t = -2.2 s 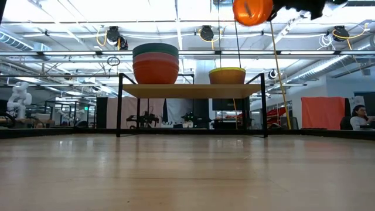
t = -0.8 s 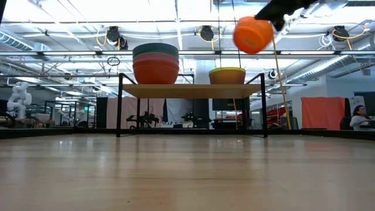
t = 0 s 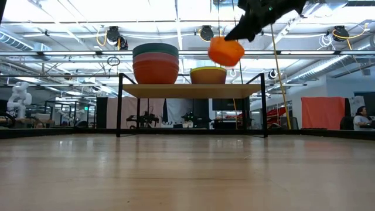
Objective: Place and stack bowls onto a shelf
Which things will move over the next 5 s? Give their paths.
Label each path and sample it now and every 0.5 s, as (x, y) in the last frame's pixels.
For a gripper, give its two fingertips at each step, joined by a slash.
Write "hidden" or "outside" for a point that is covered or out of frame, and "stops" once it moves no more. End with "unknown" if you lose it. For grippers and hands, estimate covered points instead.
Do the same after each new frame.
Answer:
orange bowl: (226, 51) (213, 51) (208, 66) (209, 73) stops
robot's right gripper: (224, 46)/(224, 46) (212, 41)/(212, 41) (206, 63)/(206, 63) (208, 70)/(208, 70) (213, 52)/(213, 54) (283, 26)/(279, 31) outside outside outside outside outside

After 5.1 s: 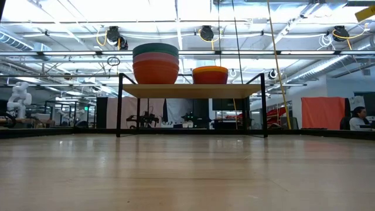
pale yellow bowl: hidden hidden hidden (324, 51) (229, 29) (218, 53) (216, 65) (216, 68) (216, 69) (216, 71) (216, 73)
robot's left gripper: outside outside outside outside outside outside outside stops
robot's right gripper: outside outside outside (290, 68)/(290, 68) (229, 37)/(229, 37) (215, 55)/(215, 55) (214, 73)/(214, 73) (216, 79)/(216, 79) (213, 63)/(213, 62) (212, 70)/(212, 69) (213, 57)/(213, 57)

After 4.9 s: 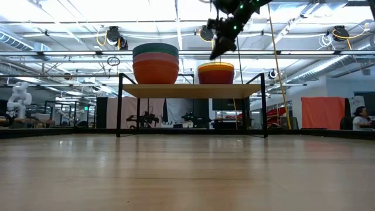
robot's left gripper: (131, 0)/outside outside outside outside outside outside outside outside outside outside (86, 23)/(86, 23)
robot's right gripper: (211, 65)/(211, 65) (237, 15)/(237, 15) outside outside outside outside outside outside (308, 4)/(308, 4) (289, 25)/(289, 25) (284, 40)/(284, 40)

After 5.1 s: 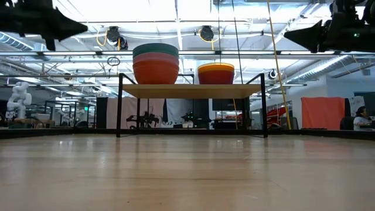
robot's left gripper: (89, 29)/(90, 28) (98, 50)/(98, 49) (99, 60)/(100, 60) (100, 71)/(100, 70) stops
robot's right gripper: (283, 41)/(283, 41) (281, 50)/(281, 50) (279, 60)/(279, 60) (279, 67)/(279, 67) stops

